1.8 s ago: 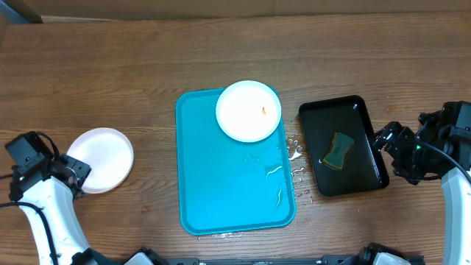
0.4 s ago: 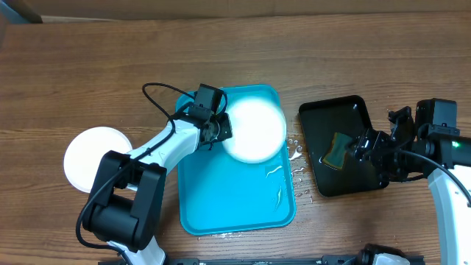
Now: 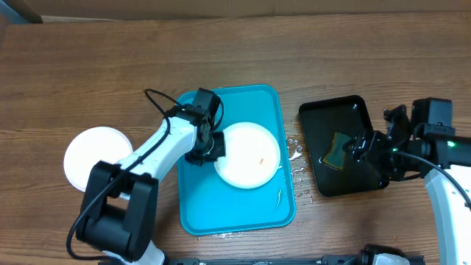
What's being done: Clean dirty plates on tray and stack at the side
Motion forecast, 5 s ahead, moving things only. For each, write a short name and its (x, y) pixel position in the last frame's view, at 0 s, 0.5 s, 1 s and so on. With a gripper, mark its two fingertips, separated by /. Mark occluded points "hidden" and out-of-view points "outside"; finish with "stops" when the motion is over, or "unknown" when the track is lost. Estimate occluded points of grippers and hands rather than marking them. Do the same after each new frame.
white plate: (247, 155) (246, 161) (245, 163) (248, 164) (252, 167) stops
green and yellow sponge: (338, 151) (338, 151) (337, 155) (338, 162) (340, 164) (342, 161) (343, 160) (334, 160) (311, 156) (289, 152) (271, 156)
robot's left gripper: (214, 158)/(215, 158) (202, 165)/(221, 164) (208, 155)/(225, 157) (216, 145)/(228, 149) (224, 154)/(224, 154) (215, 156)/(232, 160) (225, 156)/(226, 157) (221, 161)/(221, 161) (220, 159)/(221, 159) (224, 158)/(224, 158) (223, 167)/(224, 167)
robot's right gripper: (346, 151)/(372, 162) (343, 144)/(363, 154) (339, 157)/(340, 157) (339, 156)/(357, 163) (349, 159)/(351, 160) (344, 144)/(359, 149) (343, 153)/(354, 158) (350, 163)/(350, 163) (343, 140)/(343, 140) (316, 144)/(316, 144) (259, 160)/(259, 160)

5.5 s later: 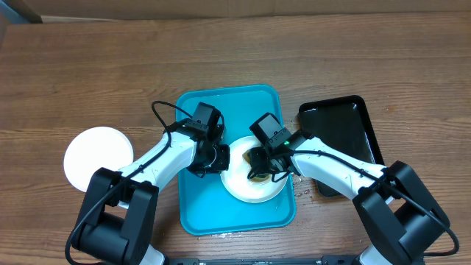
white plate: (254, 169) (252, 167) (245, 166) (245, 164) (245, 163) (247, 160) (278, 135) (327, 99) (341, 85) (334, 88) (327, 89)
green and yellow sponge: (257, 165) (274, 161) (297, 160) (312, 157) (327, 153) (339, 149) stops
robot's left gripper: (222, 168)/(222, 168) (218, 167)/(218, 167) (211, 166)/(211, 166) (206, 164)/(206, 164) (209, 160)/(212, 160) (212, 162)/(212, 162) (251, 118)/(251, 118) (294, 82)/(294, 82) (311, 72)/(311, 72) (313, 75)/(313, 75) (310, 77)/(311, 77)
robot's right gripper: (266, 165)/(266, 165) (287, 160)/(287, 160) (308, 155)/(308, 155) (350, 131)/(350, 131) (335, 146)/(358, 155) (360, 127)/(392, 146) (365, 128)/(397, 147) (366, 134)/(396, 153) stops

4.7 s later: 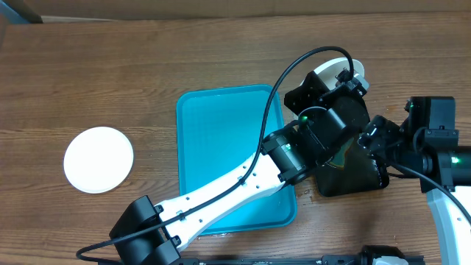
white plate: (331, 90) (324, 88) (277, 101) (202, 122) (128, 144) (96, 154) (99, 160) stops
robot's left gripper: (312, 75)/(312, 75) (308, 73)/(309, 73) (277, 100)/(277, 100) (140, 120)/(141, 120) (68, 167)/(68, 167) (72, 177)/(75, 171) (79, 129)/(111, 110) (114, 142)/(162, 142) (115, 140)/(163, 139) (117, 138)/(164, 137) (119, 135)/(165, 134)
robot's right gripper: (366, 135)/(396, 153) (366, 134)/(396, 153) (366, 136)/(396, 154) (366, 135)/(396, 154) (366, 135)/(396, 154) (366, 136)/(396, 154) (353, 136)/(389, 148) (335, 148)/(371, 143) (334, 148)/(370, 143) (349, 139)/(395, 126) (338, 156)/(379, 144)

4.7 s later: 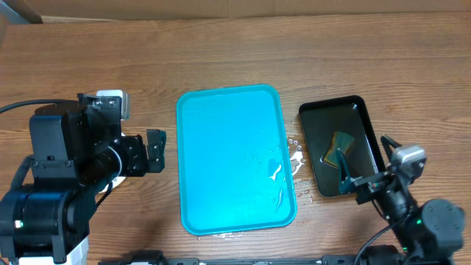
robot's left gripper: (117, 137)/(164, 136) (120, 134)/(166, 133) (124, 131)/(168, 129) (129, 128)/(172, 125) (126, 123)/(171, 123) (123, 121)/(169, 126) (134, 147)/(176, 153) (143, 150)/(182, 156) stops
robot's right gripper: (341, 151)/(384, 139) (335, 154)/(376, 142) (330, 156)/(368, 145) stops

